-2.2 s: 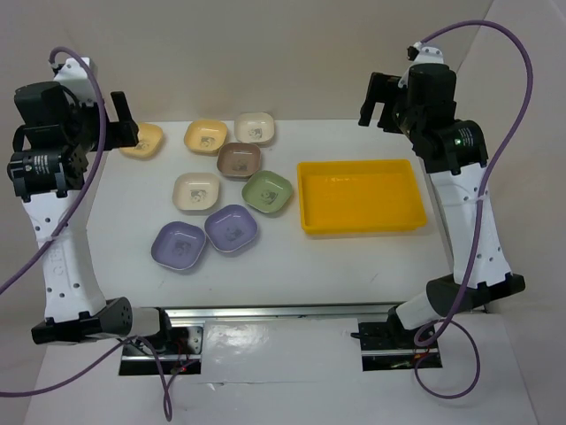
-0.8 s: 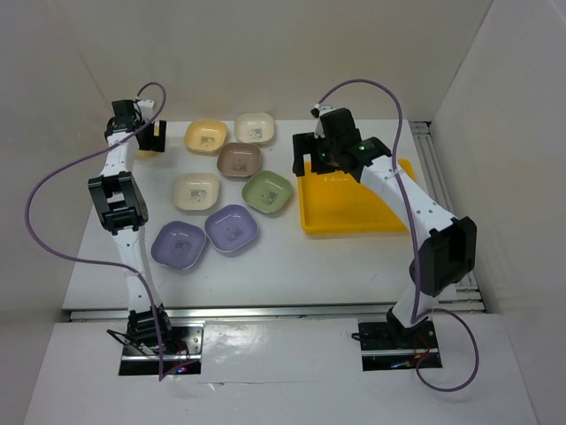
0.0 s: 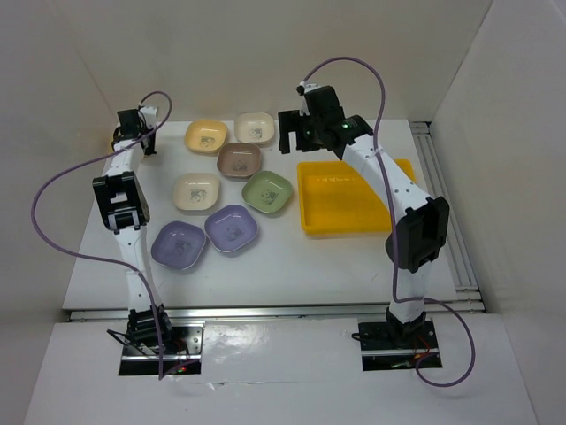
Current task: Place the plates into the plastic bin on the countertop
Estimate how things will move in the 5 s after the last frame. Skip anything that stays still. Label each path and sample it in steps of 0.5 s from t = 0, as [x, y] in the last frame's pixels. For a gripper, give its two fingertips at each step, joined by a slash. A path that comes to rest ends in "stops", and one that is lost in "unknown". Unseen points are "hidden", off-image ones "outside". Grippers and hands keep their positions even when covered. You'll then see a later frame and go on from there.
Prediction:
yellow plate: [133, 140] [148, 146] [189, 142] [236, 162] [251, 158] [283, 162] [336, 185] [338, 195] stops
purple plate: [178, 245] [178, 245] [178, 245] [178, 245] [178, 245] [178, 245] [178, 245] [178, 245] [178, 245] [176, 244] [171, 230]
robot's left gripper: [150, 150]/[150, 150] [152, 160]/[152, 160] [190, 167]/[190, 167] [232, 188]/[232, 188] [241, 186]/[241, 186] [220, 149]/[237, 175] [153, 179]/[180, 188] [156, 198]/[181, 206] [157, 212]/[182, 222] [153, 230]/[175, 237] [162, 234]/[162, 234]
robot's right gripper: [280, 147]/[309, 143] [267, 146]/[296, 141] [261, 118]/[288, 116] [246, 139]/[267, 139] [256, 160]/[257, 160] [299, 151]/[299, 151] [361, 184]/[361, 184] [355, 191]/[357, 190] [335, 159]/[364, 158] [326, 151]/[357, 148] [312, 156]/[342, 150]

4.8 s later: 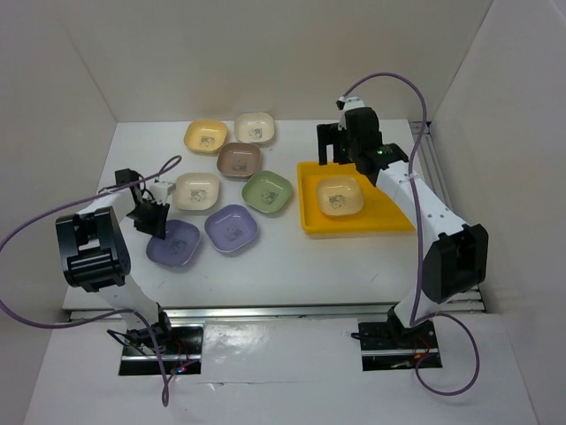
purple plate: [173, 243] [168, 214] [200, 204] [235, 194] [332, 158] [338, 182] [340, 193] stops
purple plate: [231, 228] [231, 228] [231, 228] [231, 228] [231, 228] [231, 228] [231, 228] [230, 231] [223, 242] [225, 199] [234, 195]
robot's left gripper: [159, 235]/[164, 237] [154, 200]/[154, 200] [194, 185]/[194, 185] [191, 168]/[212, 181] [202, 213]/[223, 224] [199, 230]/[221, 241] [201, 230]/[223, 239] [198, 232]/[216, 236] [206, 237]/[206, 237] [207, 185]/[207, 185] [216, 183]/[216, 183]
robot's right gripper: [320, 153]/[351, 149] [253, 177]/[278, 166] [215, 200]/[236, 184] [249, 183]/[250, 182] [361, 153]/[361, 153] [358, 181]/[358, 181] [339, 176]/[367, 174] [331, 162]/[360, 159] [318, 163]/[347, 157] [247, 206]/[270, 192] [247, 200]/[256, 196]

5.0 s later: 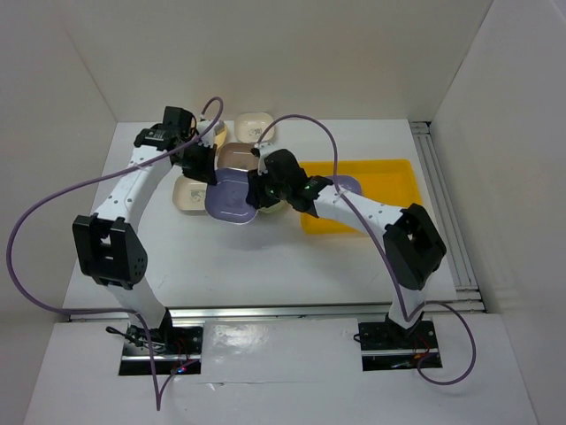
purple plate: [233, 196] [273, 181] [335, 181] [335, 177] [339, 185] [340, 194] stops
cream plate: [196, 192] [196, 192] [196, 192] [196, 192] [196, 192] [196, 192] [196, 192] [197, 188] [206, 177] [217, 176] [258, 167]
robot's left gripper: [216, 183]/[216, 183] [182, 173]/[209, 176] [143, 177]/[169, 178] [153, 182]/[177, 183] [157, 182]/[180, 183] [159, 183]/[181, 183] [174, 200]/[179, 200] [174, 190]/[174, 190] [187, 177]/[187, 177] [198, 178]/[198, 178] [202, 149]/[225, 154]
robot's right gripper: [247, 200]/[256, 196] [301, 170]/[302, 169] [354, 179]/[355, 179] [353, 175]/[354, 175] [348, 177]/[361, 176] [340, 163]/[368, 160] [323, 159]/[351, 153] [254, 191]/[278, 180] [222, 193]/[247, 184] [233, 187]/[238, 186] [279, 167]/[280, 167]

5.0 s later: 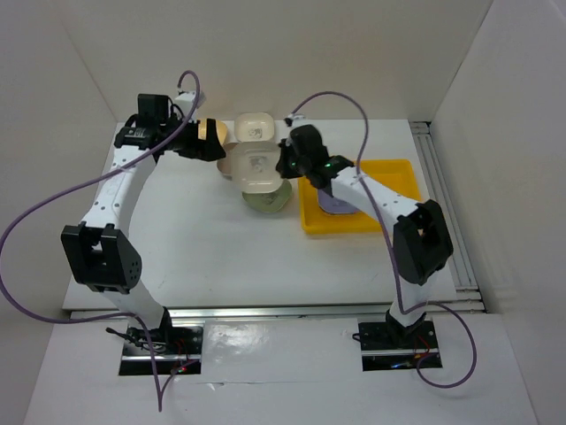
cream plate: [256, 167] [327, 173] [337, 187] [341, 193] stops
brown plate: [239, 160] [239, 160] [239, 160] [239, 160] [239, 162] [237, 165] [231, 163] [232, 166] [249, 170] [357, 156] [344, 185]
robot's left gripper: [202, 149]/[225, 154] [209, 146]/[231, 149] [214, 151]/[236, 155] [214, 150]/[235, 154] [220, 170]/[226, 171] [211, 166]/[211, 166] [209, 157]/[209, 157] [214, 166]/[214, 166] [212, 150]/[234, 153] [225, 151]/[245, 157] [236, 169]/[255, 175]
robot's right gripper: [280, 167]/[280, 167] [348, 174]/[349, 174] [348, 184]/[364, 183] [340, 156]/[369, 153] [338, 157]/[367, 153] [299, 168]/[326, 160] [248, 177]/[272, 166] [245, 178]/[267, 171] [270, 164]/[270, 164] [382, 156]/[382, 156] [360, 180]/[369, 180]

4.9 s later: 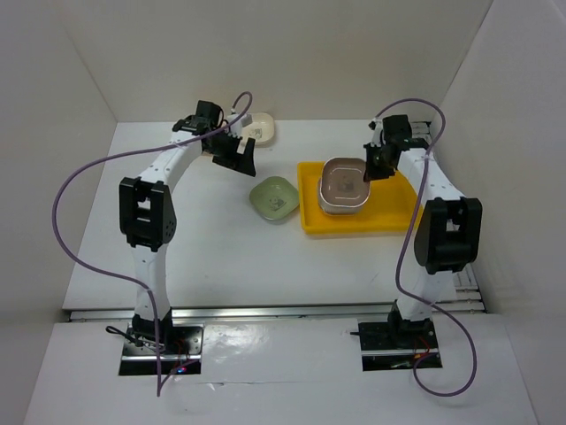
green plate: [274, 198] [274, 198] [274, 198] [254, 182] [252, 168] [260, 173] [326, 175] [344, 185] [341, 191] stops
yellow plate: [206, 136] hidden [206, 136] [206, 136] hidden [206, 136] [206, 136] [206, 136] [206, 136] [206, 137] [208, 157]
robot's left gripper: [236, 168]/[255, 174] [241, 170]/[259, 177] [251, 188]/[264, 194] [235, 180]/[235, 180] [234, 165]/[234, 165] [225, 151]/[250, 155] [193, 125]/[218, 127] [190, 133]/[214, 135] [184, 137]/[207, 137] [178, 146]/[200, 143] [184, 149]/[184, 149]
robot's right gripper: [367, 179]/[367, 179] [346, 159]/[372, 158] [339, 157]/[366, 155] [278, 176]/[303, 170] [261, 177]/[283, 175] [280, 166]/[280, 166] [372, 158]/[373, 158] [352, 171]/[378, 173] [334, 166]/[360, 167] [323, 170]/[349, 168] [298, 160]/[323, 155]

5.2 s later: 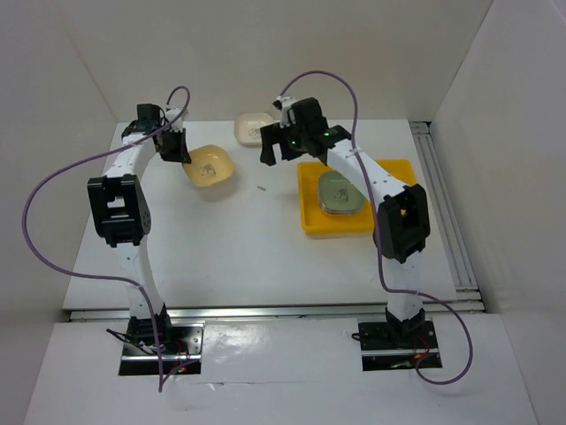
yellow plate: [209, 166] [223, 167] [259, 168] [327, 164] [342, 183] [341, 190] stops
cream plate: [255, 128] [255, 128] [255, 128] [255, 128] [255, 128] [255, 128] [255, 128] [252, 129] [252, 138] [245, 161] [239, 174]
robot's left gripper: [191, 161]/[191, 161] [211, 160]/[211, 160] [214, 141]/[234, 145] [217, 122]/[239, 125] [222, 130]/[245, 131] [225, 125]/[247, 127] [227, 137]/[249, 135] [228, 136]/[238, 135] [236, 139]/[236, 139] [215, 162]/[216, 162] [228, 170]/[228, 171]
robot's right gripper: [262, 159]/[286, 151] [244, 173]/[266, 164] [270, 167]/[270, 167] [354, 166]/[354, 166] [366, 183]/[366, 183] [343, 176]/[369, 177] [331, 170]/[355, 170] [320, 176]/[344, 174] [313, 180]/[337, 177] [282, 166]/[307, 160] [260, 180]/[280, 173]

